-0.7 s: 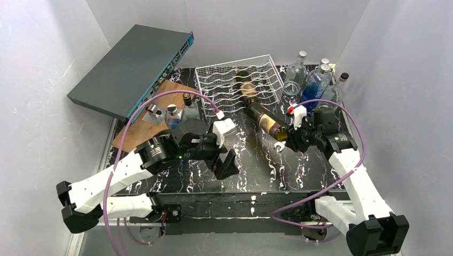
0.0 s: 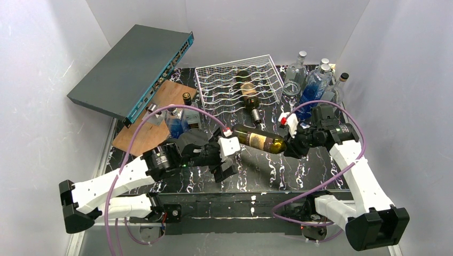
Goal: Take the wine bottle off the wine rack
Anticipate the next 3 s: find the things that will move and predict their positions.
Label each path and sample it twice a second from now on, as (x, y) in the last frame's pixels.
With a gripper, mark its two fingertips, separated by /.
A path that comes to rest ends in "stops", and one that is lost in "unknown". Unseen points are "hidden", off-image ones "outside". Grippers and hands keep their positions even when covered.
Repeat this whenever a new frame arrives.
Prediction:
dark green wine bottle with label: (260, 140) (258, 147) (255, 148) (252, 149) (249, 150) (241, 153) (234, 155)
robot's left gripper: (231, 147)/(238, 172) (243, 145)/(246, 170) (254, 141)/(255, 164) (255, 140)/(256, 162) (256, 142)/(256, 159) (247, 148)/(250, 165) (243, 146)/(250, 162)
robot's right gripper: (284, 154)/(286, 147) (281, 158)/(283, 152) (278, 160)/(280, 154) (275, 162)/(276, 156) (275, 162)/(276, 156) (269, 161)/(272, 145) (269, 141)/(272, 122)

